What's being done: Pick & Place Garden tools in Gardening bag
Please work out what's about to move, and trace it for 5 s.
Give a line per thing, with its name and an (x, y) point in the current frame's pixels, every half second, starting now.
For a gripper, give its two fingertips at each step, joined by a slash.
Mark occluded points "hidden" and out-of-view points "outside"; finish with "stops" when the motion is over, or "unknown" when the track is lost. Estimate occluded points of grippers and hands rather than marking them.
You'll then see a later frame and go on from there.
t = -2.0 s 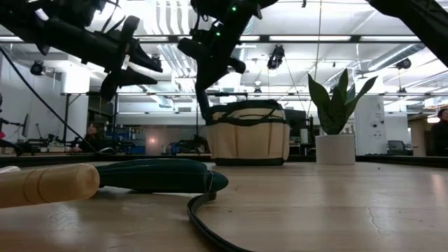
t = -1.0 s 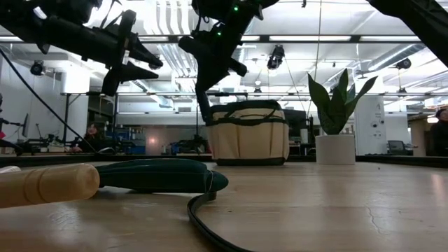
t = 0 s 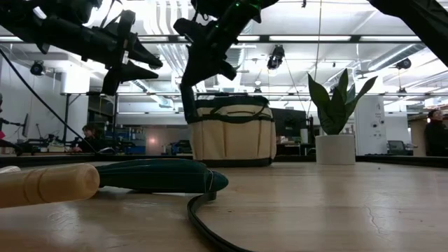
beige and green gardening bag: (233, 132) (232, 132) (237, 132) (242, 132) (244, 132) (247, 132) (250, 132) (251, 132) stops
green-handled garden tool: (191, 114) (190, 111) (196, 112) (200, 114) (201, 115) (203, 117) (204, 119) (206, 119) stops
robot's left gripper: (157, 73)/(161, 63) (157, 73)/(161, 62) (157, 72)/(161, 61) (158, 67)/(162, 57) (159, 67)/(162, 57) (159, 67)/(162, 57) (159, 67)/(162, 57) (164, 90)/(169, 79) (191, 88)/(196, 78) (192, 94)/(197, 87) (195, 88)/(197, 86)
robot's right gripper: (183, 82)/(186, 85) (181, 78)/(184, 80) (186, 80)/(190, 81) (190, 87)/(193, 88) (190, 85)/(193, 86) (192, 92)/(196, 93) (194, 94)/(197, 95) (195, 93)/(198, 94) (196, 93)/(200, 94) (197, 91)/(201, 92) (197, 89)/(201, 90)

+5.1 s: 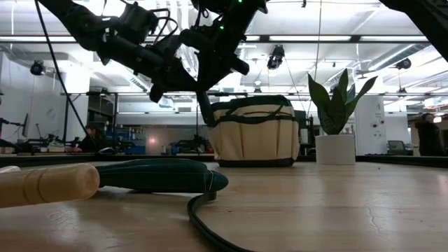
beige and green gardening bag: (253, 132) (252, 132) (251, 132) (251, 132) (251, 132) (250, 129) (249, 126) (245, 124) (244, 124) (247, 123) (255, 125)
green-handled garden tool: (208, 118) (207, 117) (206, 116) (207, 116) (207, 116) (206, 114) (205, 112) (205, 112) (206, 110) stops
robot's left gripper: (196, 88)/(197, 86) (195, 88)/(196, 87) (195, 88)/(196, 87) (195, 87)/(196, 86) (195, 87)/(196, 86) (197, 82)/(198, 80) (201, 79)/(201, 78) (200, 85)/(200, 83) (201, 82)/(202, 80) (201, 79)/(202, 77) (199, 79)/(199, 77)
robot's right gripper: (198, 89)/(201, 90) (198, 72)/(203, 75) (214, 73)/(222, 77) (229, 105)/(235, 108) (229, 110)/(232, 111) (225, 94)/(225, 94) (225, 89)/(225, 89) (226, 91)/(226, 91) (225, 92)/(225, 92) (228, 90)/(228, 90) (233, 61)/(234, 64)

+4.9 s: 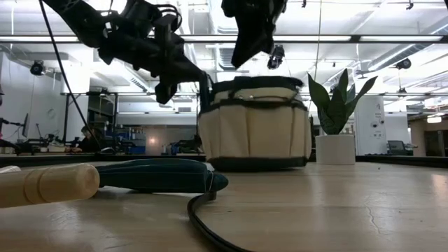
robot's left gripper: (201, 77)/(201, 75) (199, 78)/(200, 75) (200, 81)/(201, 69) (202, 69)/(204, 55) (207, 39)/(206, 22) (206, 36)/(206, 17) (199, 38)/(200, 18) (177, 61)/(181, 42) (181, 86)/(189, 70) (185, 96)/(194, 81) (189, 119)/(199, 107)
robot's right gripper: (233, 65)/(235, 67) (240, 69)/(243, 73) (248, 75)/(250, 80) (259, 76)/(261, 80) (262, 77)/(264, 81) (269, 79)/(270, 82) (275, 70)/(275, 73) (288, 86)/(288, 89) (288, 86)/(288, 88) (282, 89)/(284, 93) (279, 99)/(281, 102)

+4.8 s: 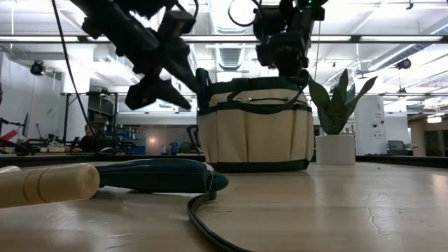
green-handled garden tool: (204, 107) (208, 108) (208, 110) (207, 113) (205, 116) (204, 116) stops
green pruning shears with strap: (140, 176) (140, 176) (140, 176) (140, 176) (140, 176) (140, 176) (140, 176) (140, 176) (140, 176) (140, 176) (135, 168)
robot's left gripper: (188, 105)/(198, 92) (198, 126)/(208, 114) (197, 127)/(208, 118) (190, 133)/(200, 126) (190, 132)/(200, 125) (184, 124)/(193, 116) (176, 75)/(178, 59) (187, 4)/outside (173, 72)/(162, 41) (177, 140)/(164, 122) (164, 189)/(153, 187)
robot's right gripper: (281, 97)/(283, 101) (280, 102)/(281, 103) (281, 102)/(281, 103) (284, 97)/(285, 97) (284, 95)/(284, 95) (285, 81)/(288, 89) (283, 58)/(286, 69) (282, 13)/(283, 28) outside/(279, 19) outside/(271, 10) outside/(268, 6)

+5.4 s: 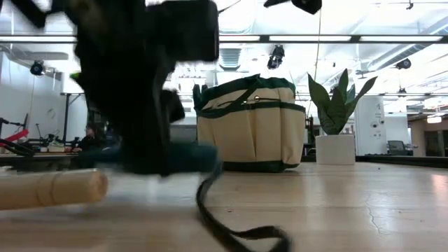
green pruning shears with strap: (128, 159) (167, 22) hidden hidden hidden hidden hidden hidden hidden hidden hidden
wooden-handled garden tool: (52, 190) (53, 179) (53, 183) stops
robot's left gripper: (169, 164)/(166, 161) outside outside outside outside outside outside outside outside outside outside
robot's right gripper: outside/(265, 6) outside outside outside outside outside outside outside outside outside outside

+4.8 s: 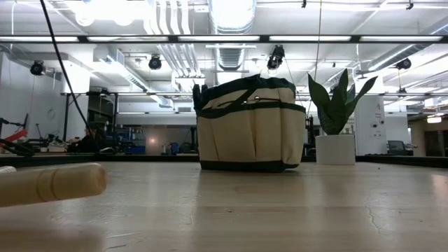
green pruning shears with strap: hidden hidden (326, 7) (319, 22) (310, 43) (305, 55) (303, 63) (300, 71) (300, 89) (295, 105) (291, 114)
robot's right gripper: outside outside outside outside (298, 17)/(298, 19) (292, 23)/(292, 25) (290, 35)/(290, 37) (291, 41)/(291, 42) (293, 60)/(293, 61) (282, 74)/(282, 75) (280, 88)/(281, 90)

